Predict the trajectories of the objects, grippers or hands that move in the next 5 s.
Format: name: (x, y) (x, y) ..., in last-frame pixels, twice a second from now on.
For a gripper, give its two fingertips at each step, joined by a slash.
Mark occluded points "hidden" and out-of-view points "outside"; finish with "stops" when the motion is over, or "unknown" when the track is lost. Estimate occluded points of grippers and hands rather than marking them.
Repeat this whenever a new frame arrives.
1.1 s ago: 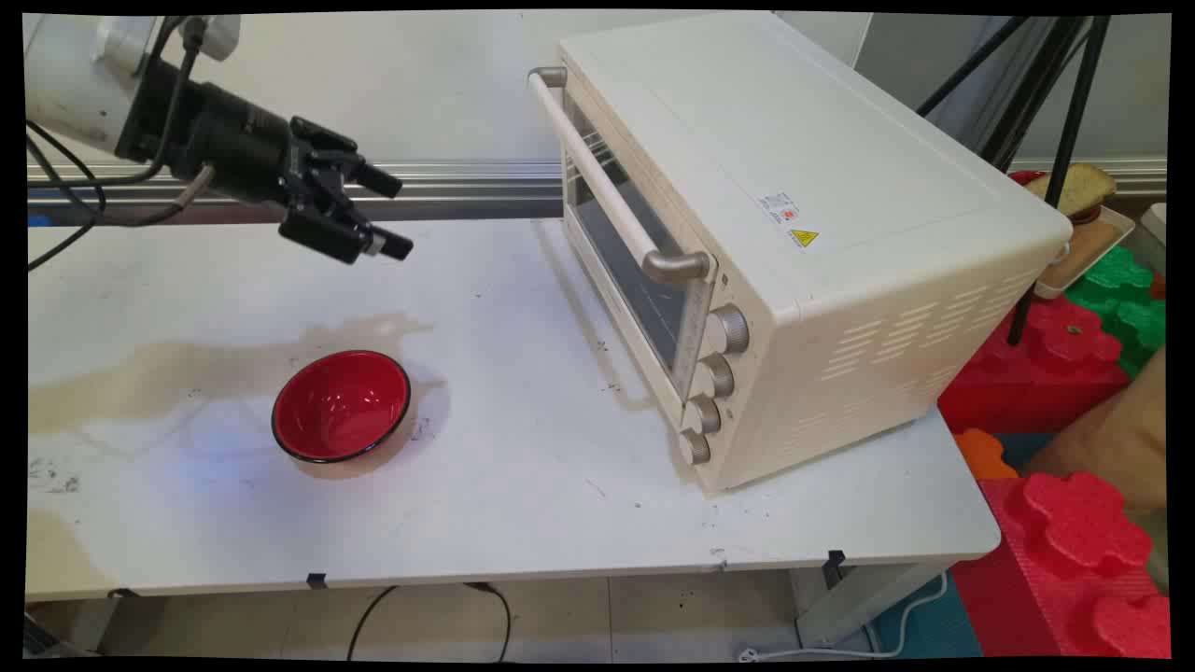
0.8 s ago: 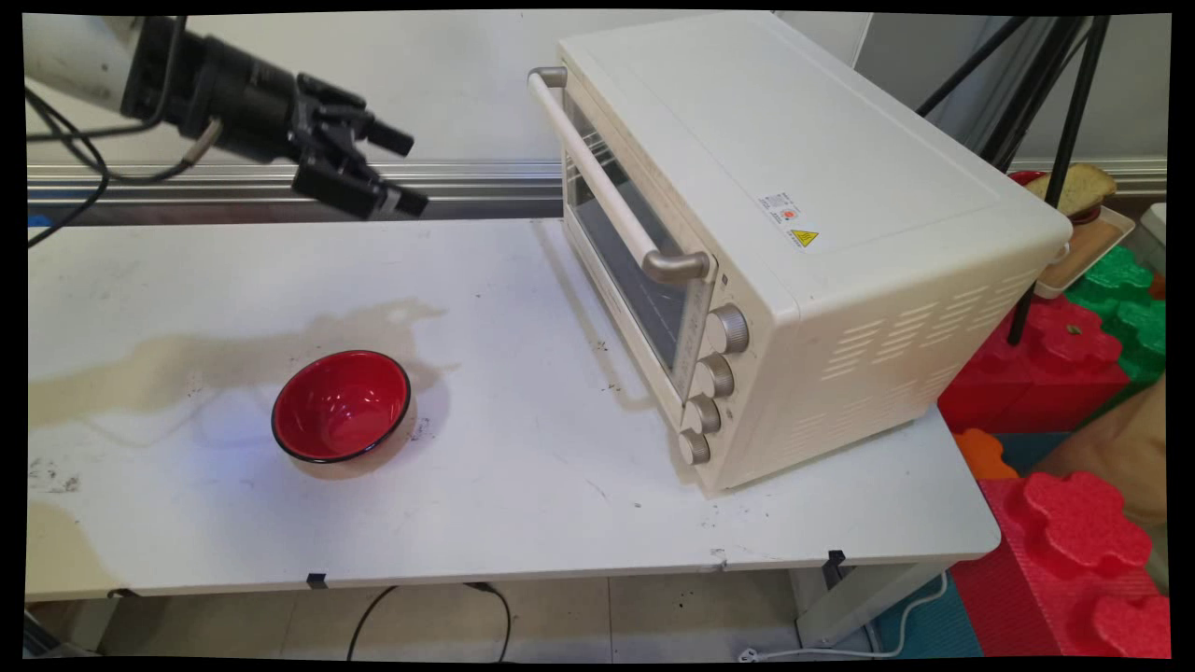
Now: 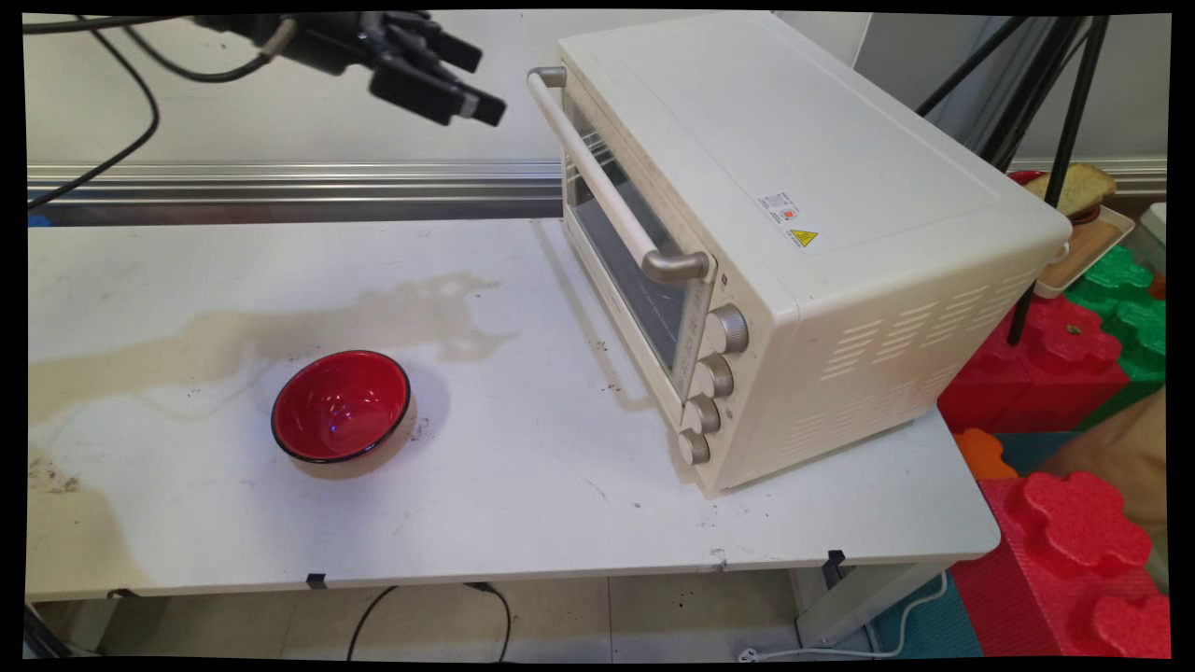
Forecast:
toaster oven door: (625, 239) (625, 239) (625, 239) (625, 239) (625, 239) (625, 239) (622, 240) (603, 246) (577, 259) (557, 277) (537, 294)
robot gripper: (500, 114)/(478, 60) (562, 112)/(535, 60) (597, 129)/(570, 78) (611, 145)/(590, 106) (611, 138)/(596, 122) (618, 148)/(601, 143) (612, 164)/(596, 166) (585, 187)/(570, 189) (547, 220)/(535, 219) (513, 259)/(502, 256) (479, 299)/(469, 294)

